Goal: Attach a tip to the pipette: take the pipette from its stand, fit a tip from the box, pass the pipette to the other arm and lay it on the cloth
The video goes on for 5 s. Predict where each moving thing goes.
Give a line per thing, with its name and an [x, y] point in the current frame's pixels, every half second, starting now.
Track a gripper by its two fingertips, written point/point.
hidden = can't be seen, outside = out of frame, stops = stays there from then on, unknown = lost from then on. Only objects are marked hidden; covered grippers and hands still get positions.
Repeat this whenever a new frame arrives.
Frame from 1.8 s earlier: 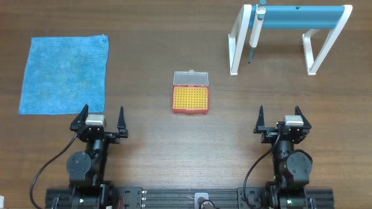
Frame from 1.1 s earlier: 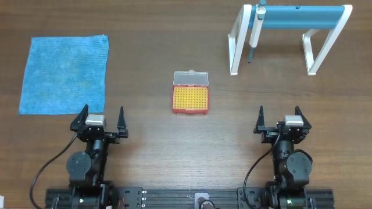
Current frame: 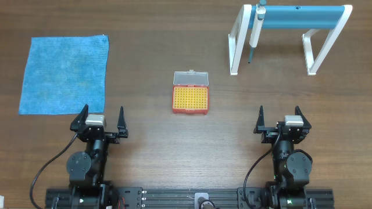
white and blue pipette: [257, 28] [257, 28] [257, 28] [257, 28] [257, 28] [257, 28] [257, 28] [260, 28] [266, 25] [259, 32] [250, 41]
robot's right gripper: [262, 107]/[294, 107] [261, 108]/[292, 108] [260, 63]/[291, 65] [253, 42]/[282, 44] [250, 39]/[279, 40] [250, 36]/[279, 36] [249, 35]/[277, 35] [251, 33]/[275, 33] [260, 33]/[263, 33] [262, 30]/[265, 29] [244, 33]/[248, 32]

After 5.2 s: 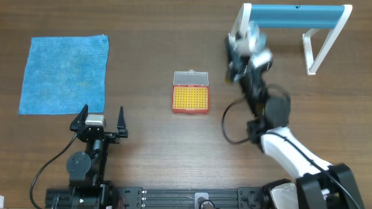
white and blue pipette: [246, 45] [201, 74] [198, 75] [198, 78] [196, 79] [196, 80] [195, 80] stops
robot's right gripper: [227, 41]/[231, 39] [187, 74]/[189, 72] [187, 78]/[190, 76] [188, 80]/[191, 78] [187, 81]/[189, 79] stops

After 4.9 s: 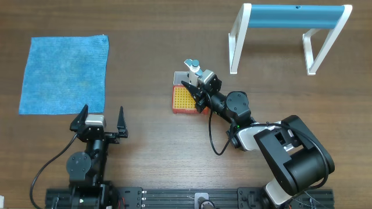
yellow pipette tip: [192, 98] [192, 98] [192, 98] [193, 98] [193, 98] [193, 98] [193, 98] [193, 103] [193, 109] [192, 115] [189, 133]
robot's right gripper: [184, 80]/[187, 78] [185, 81]/[187, 78] [186, 81]/[188, 78] [186, 82]/[189, 80] [186, 83]/[189, 80] [187, 84]/[189, 81] [187, 84]/[190, 81] [188, 84]/[190, 82] [188, 79]/[191, 76] [181, 87]/[183, 84] [176, 96]/[178, 95]

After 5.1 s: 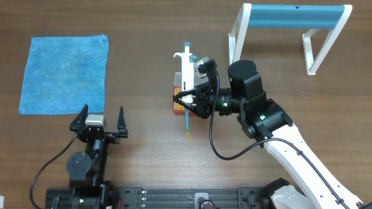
white and blue pipette: [187, 82] [184, 87] [184, 87] [184, 87] [183, 90] [182, 92] [182, 93] [176, 92] [146, 97] [107, 91] [71, 73]
yellow pipette tip: [188, 137] [185, 145] [185, 145] [185, 145] [185, 149] [185, 151] [185, 152] [180, 150] [167, 144] hidden hidden
robot's left gripper: [87, 103]/[120, 105] [94, 102]/[125, 105] [135, 112]/[134, 111] [143, 106]/[138, 99] [176, 82]/[173, 80] [193, 75]/[191, 76] [193, 76]/[192, 77] [192, 78]/[192, 78] [134, 69]/[134, 66] [79, 68]/[82, 63] [55, 59]/[60, 57]
robot's right gripper: [175, 98]/[177, 97] [173, 103]/[174, 102] [173, 103]/[174, 102] [173, 103]/[174, 102] [172, 106]/[173, 105] [171, 109]/[172, 109] [170, 110]/[172, 109] [167, 110]/[177, 105] [202, 94]/[213, 92] [203, 92]/[216, 90] [205, 89]/[218, 89]

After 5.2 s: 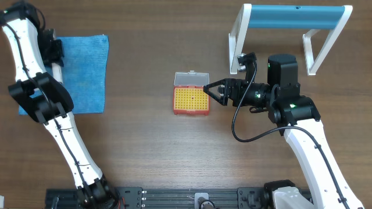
white and blue pipette: [56, 66] [60, 63] [63, 67] [64, 68] [63, 69] stops
robot's left gripper: [56, 61]/[61, 59] [59, 51]/[64, 51] [63, 56]/[68, 56] [60, 59]/[75, 57] [36, 50]/[66, 47] [7, 35]/[52, 29] [53, 168]/[93, 161] [44, 175]/[86, 168] [47, 172]/[88, 166] [58, 93]/[97, 98] [88, 101]/[118, 101]
robot's right gripper: [205, 89]/[218, 89] [206, 86]/[219, 89] [206, 86]/[220, 89] [206, 85]/[220, 89] [211, 82]/[228, 84] [240, 72]/[266, 65] [255, 144]/[290, 131] [273, 151]/[310, 147] stops

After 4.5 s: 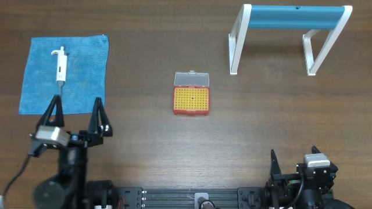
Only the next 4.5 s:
robot's left gripper: [58, 93]/[97, 98] [88, 101]/[118, 101] [91, 104]/[119, 104] stops
robot's right gripper: [274, 151]/[311, 147] [274, 151]/[311, 147] [274, 151]/[311, 148] [274, 151]/[311, 148] [272, 104]/[310, 101] [257, 109]/[288, 106] stops

